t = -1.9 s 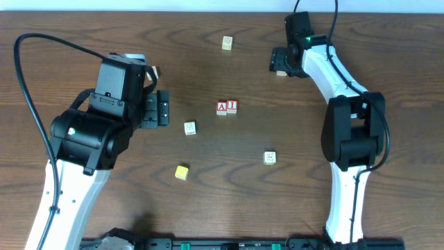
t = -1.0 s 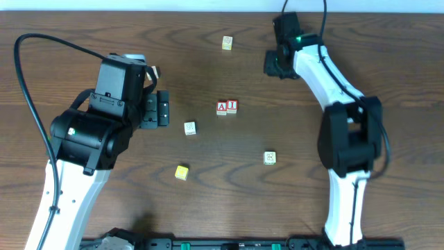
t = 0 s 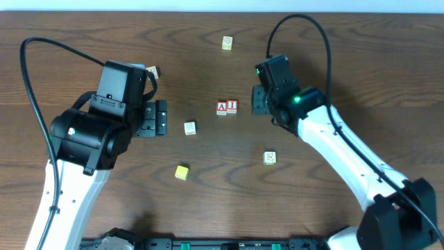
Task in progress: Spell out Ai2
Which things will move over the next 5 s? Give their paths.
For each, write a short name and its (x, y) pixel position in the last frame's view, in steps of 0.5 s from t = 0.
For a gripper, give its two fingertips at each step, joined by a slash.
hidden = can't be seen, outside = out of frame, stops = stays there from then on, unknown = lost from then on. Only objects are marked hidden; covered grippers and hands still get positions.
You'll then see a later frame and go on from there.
robot's right gripper: (262, 97)/(270, 97) (254, 105)/(262, 106) (251, 107)/(259, 107) (245, 110)/(252, 111) (242, 108)/(254, 109) (258, 102)/(266, 102) (261, 113)/(269, 114) (257, 115)/(265, 116) (253, 118)/(261, 119) (251, 117)/(259, 119) (249, 115)/(256, 116)

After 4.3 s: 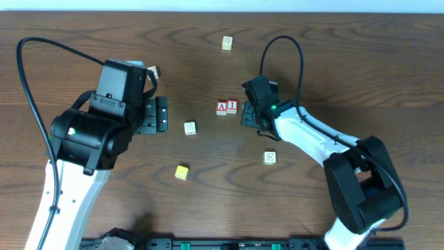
robot's right gripper: (251, 115)/(259, 117) (250, 116)/(257, 118) (249, 115)/(257, 117) (260, 119)/(269, 120) (263, 106)/(272, 108) (261, 103)/(269, 104) (257, 105)/(266, 106) (254, 105)/(264, 107) (252, 103)/(264, 105) stops

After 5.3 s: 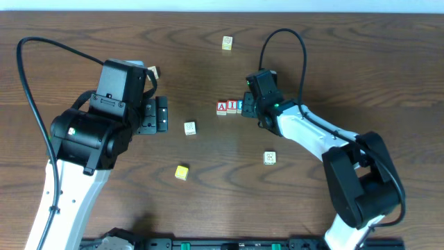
robot's left gripper: (116, 107)/(158, 108) (115, 107)/(158, 108) (115, 107)/(158, 108) (115, 107)/(158, 108) (116, 106)/(158, 107) (107, 99)/(158, 117) (37, 209)/(95, 234) (93, 153)/(139, 162) (121, 143)/(157, 142) (115, 150)/(149, 144) (114, 150)/(148, 143)
robot's right gripper: (248, 102)/(261, 104) (255, 105)/(269, 107) (251, 104)/(265, 107) (250, 104)/(266, 107) (258, 89)/(286, 93) (326, 91)/(373, 95) (360, 180)/(407, 179) (321, 158)/(359, 157) (288, 151)/(321, 147) (288, 150)/(321, 148) (296, 145)/(329, 145)

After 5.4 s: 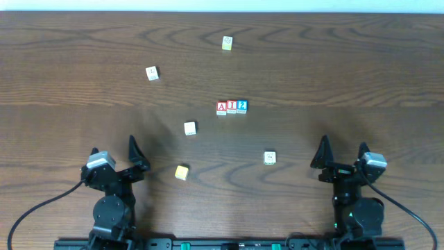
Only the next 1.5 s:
robot's left gripper: (97, 148)/(131, 138) (76, 156)/(108, 138) stops
robot's right gripper: (325, 137)/(359, 143) (334, 136)/(368, 145) stops

